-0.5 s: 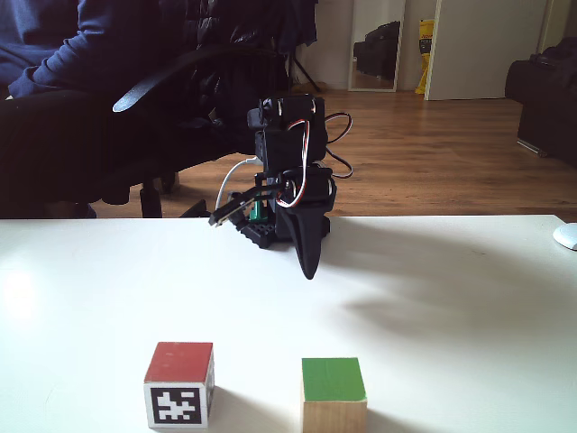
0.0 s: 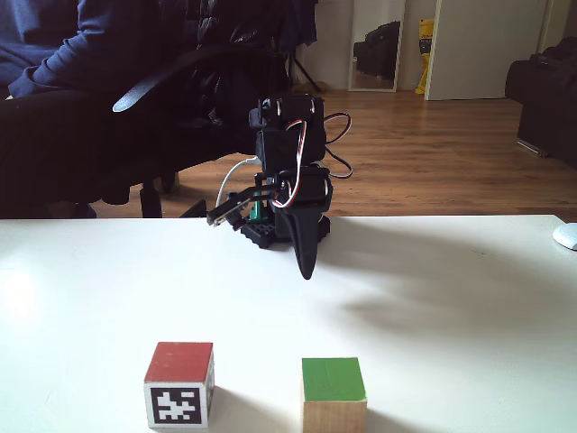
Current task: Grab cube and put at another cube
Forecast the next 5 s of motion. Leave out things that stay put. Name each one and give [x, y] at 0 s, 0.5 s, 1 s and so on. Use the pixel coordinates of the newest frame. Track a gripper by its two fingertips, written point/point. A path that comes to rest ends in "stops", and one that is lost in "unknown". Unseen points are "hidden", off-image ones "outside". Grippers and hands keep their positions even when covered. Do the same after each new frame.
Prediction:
green-topped wooden cube: [334, 401] [334, 401] [334, 401] [334, 401] [334, 401] [334, 401] [327, 390] [319, 375] [310, 361] [195, 291] [164, 317]
gripper: [307, 279]/[307, 279] [306, 270]/[306, 270] [323, 279]/[324, 281] [347, 278]/[353, 299] [340, 320]/[349, 368] [326, 351]/[330, 411] [325, 369]/[328, 429] [329, 378]/[332, 412] [313, 344]/[311, 371] [209, 279]/[188, 291] [179, 301]/[154, 318]

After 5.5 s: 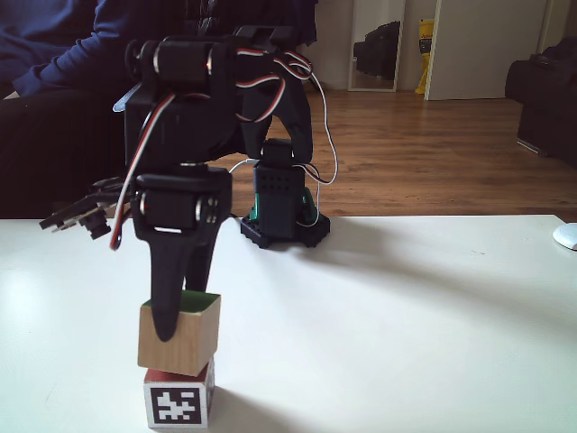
gripper: [192, 318]/[170, 341] [195, 322]/[171, 353] [198, 304]/[163, 344] [263, 216]/[243, 230] [326, 259]/[331, 253] [321, 276]/[321, 275] [308, 278]/[308, 278] [300, 279]/[300, 279] stops

